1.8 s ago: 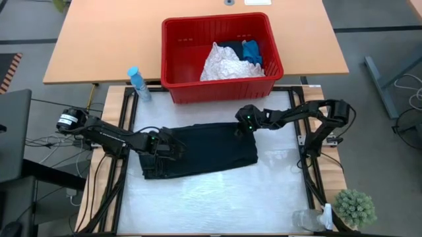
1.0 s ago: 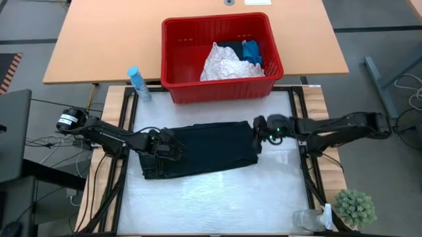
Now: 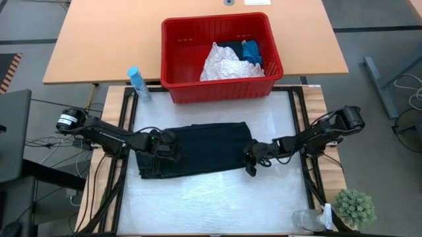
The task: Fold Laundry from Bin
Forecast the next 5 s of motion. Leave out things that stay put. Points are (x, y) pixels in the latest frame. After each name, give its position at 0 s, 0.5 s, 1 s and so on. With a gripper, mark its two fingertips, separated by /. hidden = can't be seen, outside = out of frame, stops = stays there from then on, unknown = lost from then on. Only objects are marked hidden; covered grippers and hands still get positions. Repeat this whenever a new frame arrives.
robot's left gripper: (174, 144)/(174, 144) (185, 139)/(186, 139) (197, 137)/(200, 141) (211, 136)/(216, 140) (226, 130)/(230, 135) (232, 131)/(236, 137) (232, 131)/(235, 136) (232, 133)/(235, 139) (232, 133)/(235, 139) (232, 125)/(235, 131) (217, 128)/(218, 130)
robot's right gripper: (242, 163)/(242, 162) (239, 162)/(240, 160) (246, 151)/(249, 149) (252, 141)/(257, 140) (251, 138)/(256, 136) (252, 137)/(257, 135) (254, 136)/(260, 135) (250, 139)/(257, 137) (249, 145)/(254, 143) stops

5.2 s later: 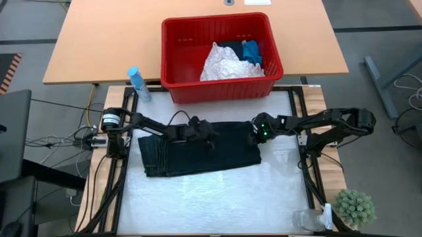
dark jeans: (199, 148) (199, 148) (199, 148) (199, 148) (206, 146) (214, 141) (212, 138) (210, 138) (214, 137) (217, 136) (221, 136)
robot's left gripper: (213, 131)/(214, 131) (215, 125)/(215, 125) (202, 134)/(202, 134) (192, 152)/(192, 152) (196, 152)/(196, 152) (205, 146)/(205, 146) (213, 143)/(213, 143) (218, 129)/(218, 129) (228, 132)/(228, 132) (246, 135)/(246, 135) (246, 128)/(246, 128)
robot's right gripper: (251, 145)/(252, 144) (250, 144)/(251, 143) (251, 143)/(251, 142) (250, 143)/(251, 143) (255, 143)/(255, 143) (258, 137)/(258, 137) (251, 128)/(251, 128) (249, 129)/(250, 129) (251, 127)/(251, 127) (248, 124)/(249, 124) (252, 125)/(252, 125)

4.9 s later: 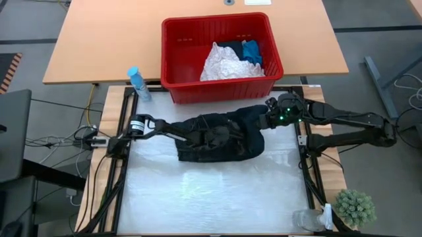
dark jeans: (220, 136) (222, 136) (223, 136) (221, 136) (218, 136) (213, 134) (209, 133) (208, 133) (209, 133) (216, 135) (222, 137)
robot's left gripper: (248, 129)/(248, 129) (235, 127)/(235, 127) (233, 122)/(233, 122) (234, 120)/(234, 120) (235, 120)/(235, 120) (235, 120)/(235, 120) (216, 109)/(216, 109) (194, 128)/(194, 128) (179, 136)/(179, 136) (193, 143)/(193, 143) (207, 146)/(207, 146)
robot's right gripper: (250, 125)/(251, 125) (261, 128)/(262, 127) (262, 127)/(262, 127) (260, 126)/(261, 126) (247, 130)/(247, 130) (230, 130)/(230, 130) (232, 126)/(232, 125) (232, 125)/(233, 125) (232, 126)/(233, 125) (232, 126)/(233, 126) (228, 128)/(228, 128)

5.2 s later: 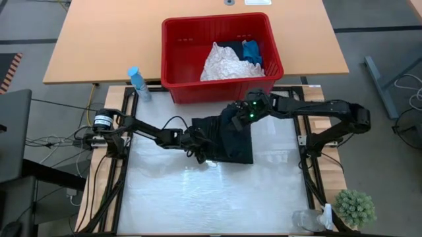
robot's left gripper: (208, 146)/(208, 146) (209, 146)/(209, 146) (209, 146)/(209, 146) (210, 146)/(210, 146) (211, 146)/(211, 146) (210, 146)/(210, 146) (210, 146)/(210, 146) (210, 146)/(210, 146) (197, 134)/(197, 134) (213, 128)/(213, 128) (212, 149)/(212, 149)
robot's right gripper: (222, 130)/(222, 129) (214, 132)/(214, 132) (212, 129)/(212, 129) (211, 128)/(213, 127) (210, 134)/(212, 130) (208, 132)/(209, 127) (227, 135)/(227, 131) (227, 135)/(227, 135) (226, 139)/(226, 139) stops

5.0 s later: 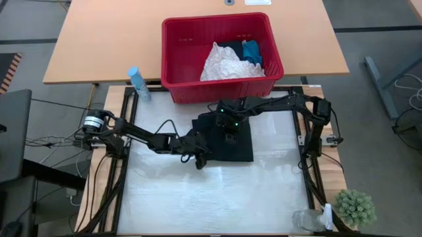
robot's left gripper: (212, 149)/(212, 149) (211, 148)/(211, 148) (210, 149)/(210, 149) (211, 132)/(211, 132) (213, 109)/(213, 109) (215, 115)/(215, 115) (213, 118)/(213, 118) (218, 116)/(218, 116) (212, 133)/(212, 133) (209, 138)/(209, 138) (208, 121)/(208, 121)
robot's right gripper: (224, 137)/(224, 137) (211, 122)/(211, 122) (210, 123)/(210, 122) (211, 108)/(211, 108) (227, 111)/(227, 111) (233, 118)/(233, 118) (234, 121)/(234, 121) (233, 120)/(233, 120) (226, 151)/(226, 151) (225, 155)/(225, 154) (240, 135)/(240, 134)

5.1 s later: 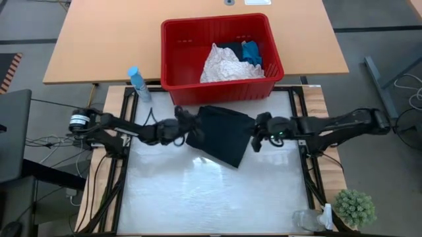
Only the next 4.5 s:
dark jeans: (221, 135) (221, 135) (216, 141) (203, 154) (197, 161) (197, 161) (198, 162) (197, 166) stops
robot's left gripper: (205, 114)/(205, 114) (236, 131)/(236, 131) (231, 158)/(231, 158) (186, 183)/(186, 183) (173, 181)/(173, 181) (184, 157)/(184, 157) (184, 158)/(184, 158) (186, 153)/(186, 153) (197, 143)/(197, 143) (207, 156)/(207, 156)
robot's right gripper: (243, 131)/(243, 131) (249, 126)/(250, 126) (250, 127)/(251, 127) (250, 130)/(250, 129) (244, 138)/(244, 138) (210, 174)/(210, 174) (201, 195)/(201, 195) (206, 200)/(206, 200) (213, 168)/(213, 168) (246, 147)/(246, 147)

